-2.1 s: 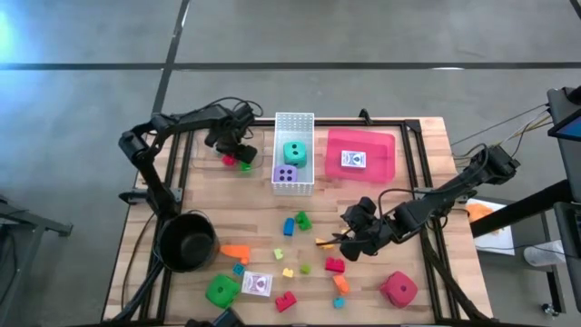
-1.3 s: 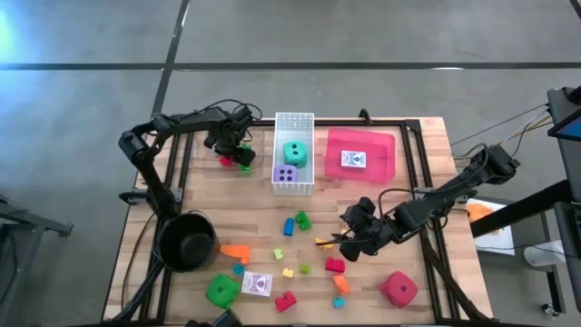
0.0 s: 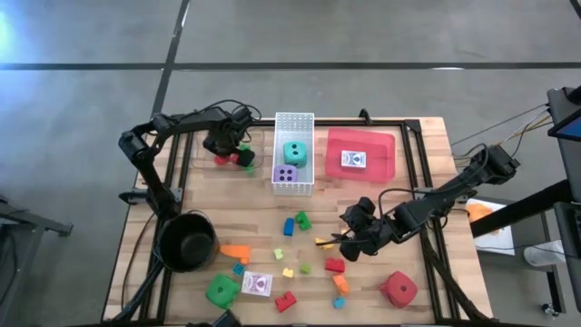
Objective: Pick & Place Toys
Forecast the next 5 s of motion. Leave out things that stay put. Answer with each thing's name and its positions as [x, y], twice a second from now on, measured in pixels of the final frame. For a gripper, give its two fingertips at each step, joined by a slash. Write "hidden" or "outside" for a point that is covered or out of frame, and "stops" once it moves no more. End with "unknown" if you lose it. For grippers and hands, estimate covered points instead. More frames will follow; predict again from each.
robot's left gripper: [224, 159]/[240, 167] [225, 162]/[238, 169] [233, 181]/[240, 194] [246, 200]/[250, 215] [247, 215]/[247, 236] [250, 223]/[252, 244] [250, 233]/[248, 255] [248, 244]/[242, 266] [247, 242]/[241, 263] stops

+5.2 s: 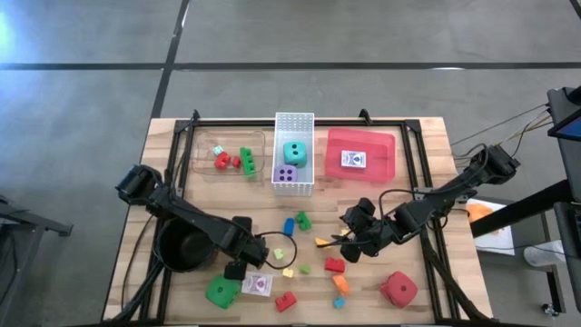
long orange toy block: hidden hidden [232, 253] [231, 253] hidden hidden hidden hidden hidden hidden [243, 227]
robot's left gripper: [244, 241]/[241, 262] [242, 243]/[240, 262] [242, 243]/[241, 258] [243, 240]/[240, 260] [242, 241]/[238, 262] [243, 244]/[240, 257] [247, 238]/[244, 249] [251, 231]/[248, 242] [253, 223]/[250, 242] [247, 218]/[243, 240] [243, 210]/[241, 231]

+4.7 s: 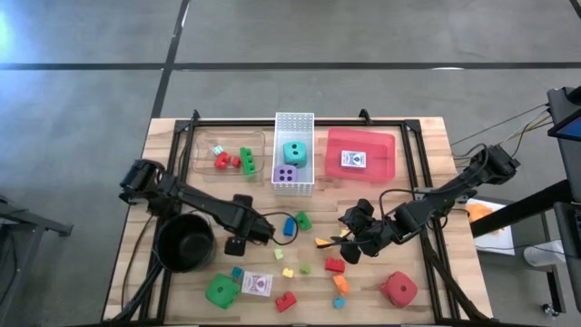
long orange toy block: hidden [243, 227] [244, 228] [244, 227] hidden hidden [225, 142] [225, 154] [227, 159] [225, 164] [225, 165]
robot's left gripper: [242, 215]/[239, 236] [243, 213]/[241, 233] [245, 219]/[243, 233] [248, 220]/[246, 229] [249, 191]/[249, 201] [235, 142]/[241, 150] [223, 132]/[231, 137] [224, 148]/[231, 153] [228, 156]/[234, 162] [223, 162]/[229, 168] [223, 162]/[229, 168]

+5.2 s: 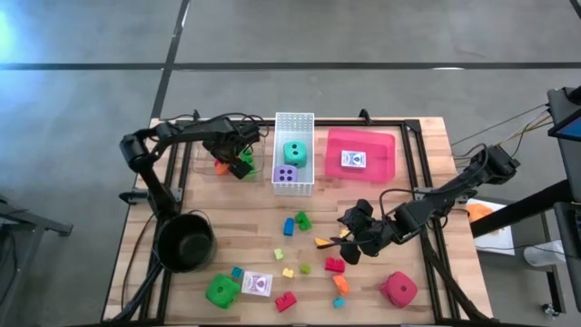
robot's left gripper: [222, 161]/[231, 169] [218, 158]/[232, 173] [228, 154]/[240, 170] [238, 168]/[245, 189] [255, 219]/[253, 244] [263, 258]/[258, 285] [267, 272]/[261, 298] [265, 271]/[259, 296] [261, 269]/[255, 293] [260, 272]/[255, 291] [260, 273]/[255, 292]

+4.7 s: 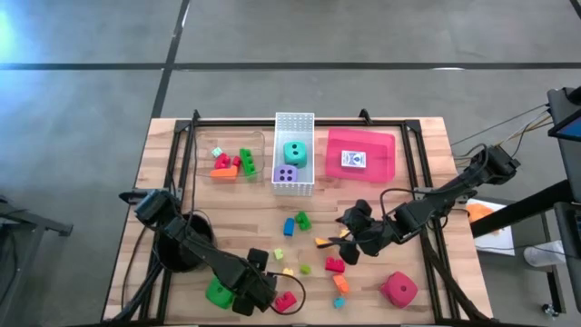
purple card box: hidden hidden hidden [272, 285] [277, 290] [279, 291] [280, 293] [281, 294] [282, 295] [294, 276] [318, 216]
robot's left gripper: [260, 273]/[255, 290] [261, 274]/[256, 293] [264, 276]/[261, 296] [272, 276]/[269, 295] [277, 282]/[273, 301] [284, 285]/[278, 304] [285, 286]/[279, 305] [285, 283]/[278, 308] [277, 280]/[272, 303] [267, 249]/[266, 274] [266, 241]/[266, 266]
robot's right gripper: [329, 238]/[335, 222] [330, 241]/[334, 222] [324, 259]/[321, 238] [304, 283]/[299, 269] [291, 295]/[285, 283] [289, 299]/[282, 288] [284, 294]/[282, 291] [284, 294]/[283, 293] [285, 299]/[284, 297] [298, 275]/[298, 272] [324, 217]/[324, 214]

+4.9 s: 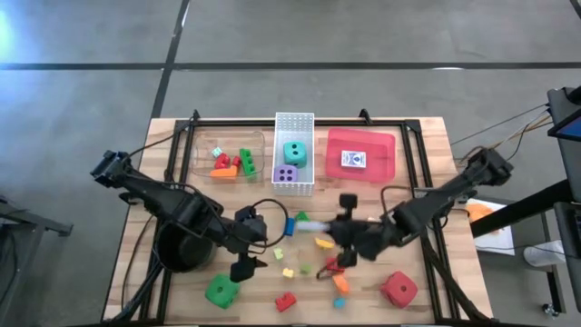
purple card box: [313, 226] [336, 178] [350, 155] [352, 153] [353, 154] [357, 156] stops
robot's left gripper: [266, 241]/[266, 266] [270, 228]/[272, 253] [268, 214]/[271, 240] [268, 214]/[272, 239] [268, 215]/[271, 240] [268, 215]/[271, 240] [268, 216]/[271, 240] [286, 217]/[288, 244] stops
robot's right gripper: [320, 228]/[320, 225] [336, 180]/[337, 178] [352, 154]/[353, 153] [353, 155]/[354, 154] [354, 153]/[355, 153] [354, 155]/[355, 156] [355, 156]/[356, 157] [355, 159]/[357, 159] [355, 159]/[357, 160] [354, 160]/[360, 162] [353, 155]/[361, 159]

